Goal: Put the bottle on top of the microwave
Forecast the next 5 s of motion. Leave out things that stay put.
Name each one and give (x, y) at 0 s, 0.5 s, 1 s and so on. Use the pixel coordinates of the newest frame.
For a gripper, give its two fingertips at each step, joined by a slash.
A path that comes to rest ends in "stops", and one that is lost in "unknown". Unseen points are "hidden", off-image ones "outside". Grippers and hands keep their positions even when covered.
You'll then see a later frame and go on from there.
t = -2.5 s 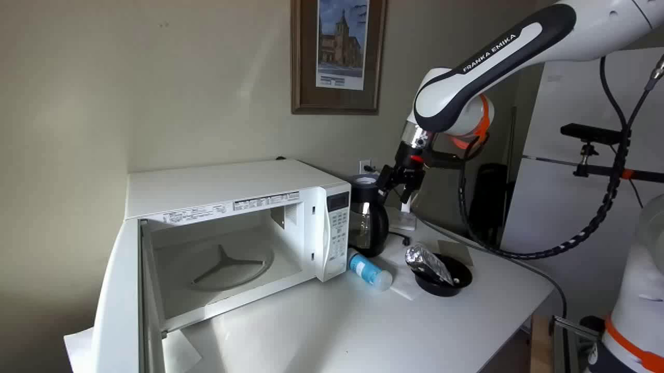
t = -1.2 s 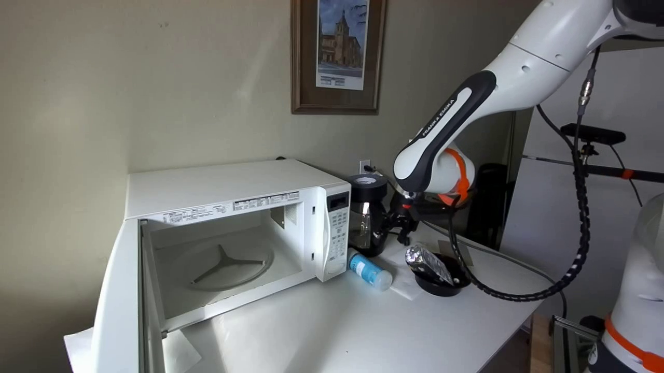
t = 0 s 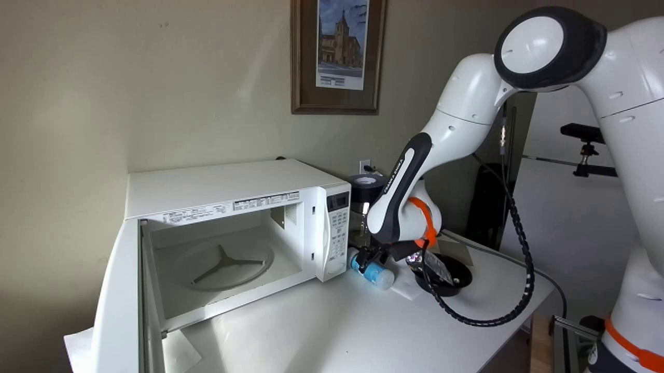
clear soap bottle with blue label: (369, 268) (369, 266) (365, 259) (365, 237) (364, 200) (345, 155) (338, 122) (325, 87) (319, 91) (315, 98) (314, 98)
gripper: (381, 263)/(362, 272) (371, 267)/(360, 274) (364, 261)/(353, 267) (365, 240)/(352, 244) (367, 205)/(354, 210) (345, 154)/(331, 161) (340, 123)/(325, 128) (326, 84)/(309, 86) (314, 99)/(298, 101) stops

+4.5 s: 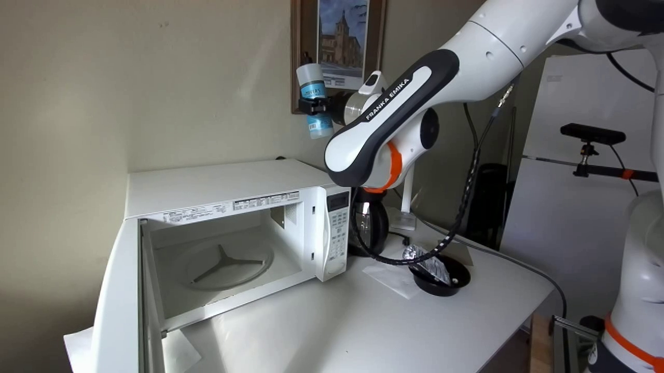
clear soap bottle with blue label: (314, 98) (314, 99) (308, 99) (290, 87) (292, 92) (291, 100) (267, 135) (243, 98) (239, 93) (253, 100) (258, 107)
gripper: (315, 99)/(299, 101) (315, 99)/(299, 101) (308, 100)/(292, 103) (290, 87)/(272, 88) (292, 94)/(275, 96) (292, 99)/(275, 103) (271, 138)/(253, 145) (244, 92)/(224, 98) (243, 93)/(221, 98) (261, 101)/(240, 101) (260, 111)/(239, 111)

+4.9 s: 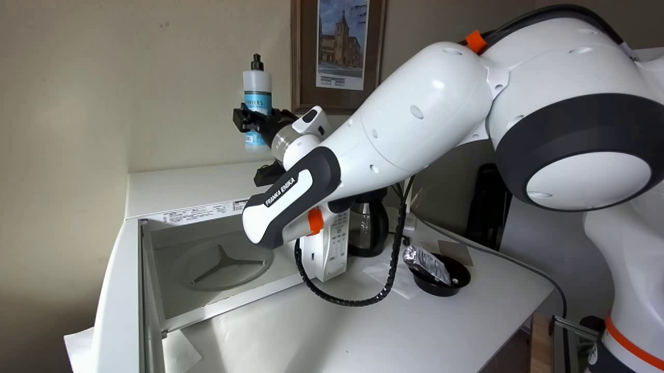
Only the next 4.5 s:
clear soap bottle with blue label: (257, 106) (260, 119) (264, 132) (267, 143) (266, 146) stops
gripper: (261, 107)/(240, 107) (263, 126)/(243, 128) (268, 133)/(247, 135) (272, 142)/(252, 145) (271, 143)/(251, 146) (266, 144)/(246, 148) (272, 144)/(240, 150) (272, 114)/(237, 116) (291, 85)/(251, 79) (289, 38)/(244, 34)

